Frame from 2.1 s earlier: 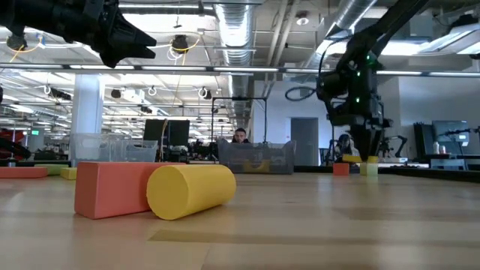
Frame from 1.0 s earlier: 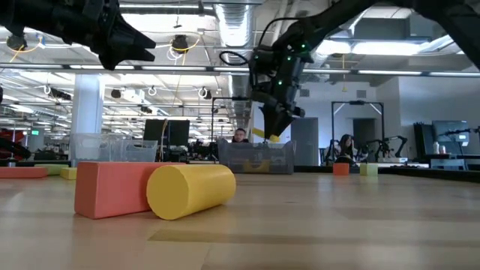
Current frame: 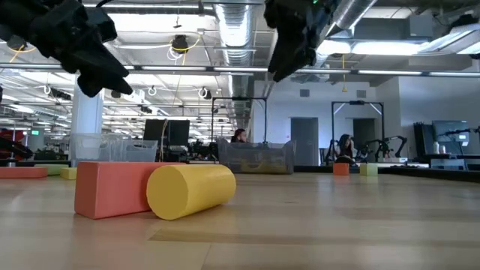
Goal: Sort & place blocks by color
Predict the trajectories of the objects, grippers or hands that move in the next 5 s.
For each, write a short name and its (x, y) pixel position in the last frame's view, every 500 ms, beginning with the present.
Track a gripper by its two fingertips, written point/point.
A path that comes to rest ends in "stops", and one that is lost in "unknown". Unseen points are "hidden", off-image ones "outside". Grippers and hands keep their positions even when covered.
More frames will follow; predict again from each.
red flat block: (22, 173) (22, 173) (22, 173) (22, 173) (22, 173) (35, 162) (72, 139) (121, 113) hidden hidden hidden
robot's left gripper: (131, 92)/(127, 77) (100, 124)/(92, 108) (48, 135)/(44, 134) (31, 157)/(21, 161) (17, 176)/(2, 181) (26, 172)/(21, 174) (116, 109)/(118, 107) (120, 113)/(125, 114) (115, 127)/(125, 128) (120, 128)/(135, 125) (130, 106)/(137, 93)
robot's right gripper: (269, 70)/(275, 80) (260, 15)/(262, 40) (266, 27)/(268, 52) (262, 24)/(265, 50) (263, 24)/(266, 50) (264, 25)/(267, 51) (256, 35)/(261, 58) (240, 50)/(250, 68) stops

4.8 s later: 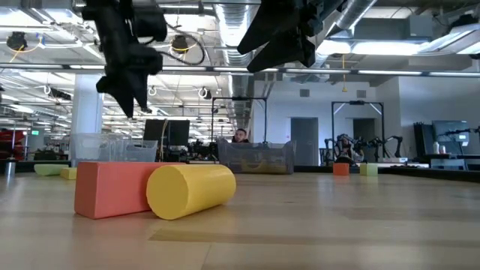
yellow flat block: (72, 173) (72, 173) (72, 173) (72, 173) (68, 173) (164, 125) (243, 103) (254, 138) (257, 165) stops
robot's left gripper: (130, 116)/(142, 107) (100, 105)/(84, 88) (88, 155)/(44, 157) (90, 171)/(48, 174) (77, 177)/(63, 178) (164, 125)/(160, 125) (252, 111)/(254, 110) (248, 123)/(255, 121) (197, 85)/(204, 82) (168, 42)/(168, 27) (161, 38)/(150, 14)
robot's right gripper: (240, 52)/(250, 71) (240, 52)/(250, 70) (241, 50)/(251, 69) (245, 51)/(253, 69) (248, 51)/(257, 70) (301, 80)/(304, 92) (312, 71)/(317, 79) (323, 83)/(328, 88) (335, 89)/(340, 94) (330, 119)/(341, 125) (306, 105)/(316, 116)

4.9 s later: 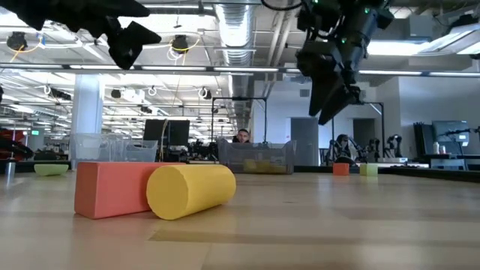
robot's left gripper: (160, 39)/(151, 16) (162, 28)/(143, 0) (172, 3)/outside (170, 7)/outside outside outside outside outside outside stops
robot's right gripper: (309, 113)/(319, 123) (315, 74)/(324, 92) (360, 33)/(370, 67) outside/(478, 14) outside outside outside outside (471, 244)/outside (414, 187)/(434, 179) (379, 127)/(409, 123)

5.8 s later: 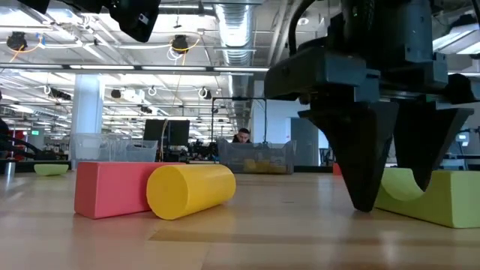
green arch block: (427, 197) (438, 127) hidden hidden hidden hidden hidden hidden hidden hidden hidden
orange-red cube: (341, 170) (341, 170) (341, 170) (341, 170) (341, 170) (341, 170) (341, 170) (341, 170) (341, 170) (338, 169) (323, 168)
robot's left gripper: (157, 1)/outside (157, 1)/outside (161, 11)/outside (169, 28)/(156, 4) (179, 46)/(182, 28) (179, 44)/(186, 27) (180, 43)/(185, 27) (182, 39)/(183, 21) stops
robot's right gripper: (362, 205)/(410, 195) (390, 134)/(405, 131) outside outside outside outside outside (387, 86)/(405, 91) (354, 138)/(374, 139) (354, 163)/(372, 162) (348, 171)/(366, 170)

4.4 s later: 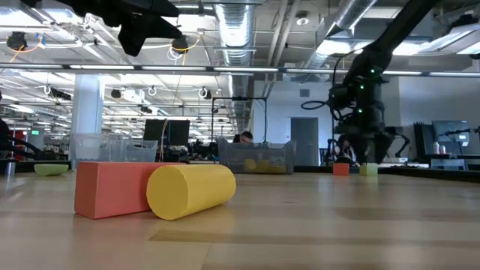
orange-red cube: (341, 170) (326, 168) (317, 168) stops
robot's left gripper: (182, 35)/(180, 17) (184, 39)/(182, 22) (184, 39)/(181, 22) (184, 38)/(181, 21) (185, 36)/(182, 19) (185, 35)/(182, 20) (189, 35)/(187, 21) (191, 37)/(190, 23) (164, 77)/(158, 62) (85, 62)/(84, 28) outside
robot's right gripper: (359, 164)/(378, 163) (348, 171)/(366, 170) (358, 171)/(370, 170) (357, 144)/(364, 144) (359, 75)/(365, 81) outside outside outside outside/(459, 36) (362, 35)/(357, 62) (336, 5)/(336, 44)

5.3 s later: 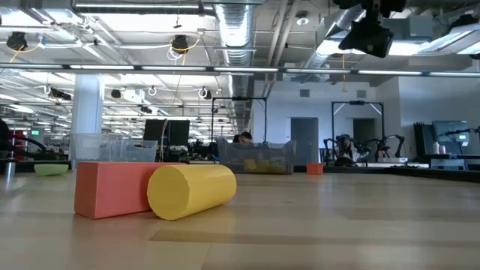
small red block: hidden hidden hidden hidden hidden (125, 79) (120, 109) (118, 143) (121, 161) stops
robot's left gripper: outside outside outside outside outside (111, 70)/(119, 60) (120, 118)/(128, 116) (112, 138)/(123, 137) (122, 124)/(138, 119) (114, 86)/(128, 68) outside
robot's right gripper: (341, 8)/(340, 49) (347, 9)/(344, 50) (347, 8)/(344, 50) (347, 8)/(344, 50) (350, 5)/(346, 48) (347, 5)/(344, 48) (324, 10)/(327, 47) (317, 19)/(323, 53) (318, 19)/(323, 53) (326, 11)/(327, 47) (329, 3)/(327, 41)

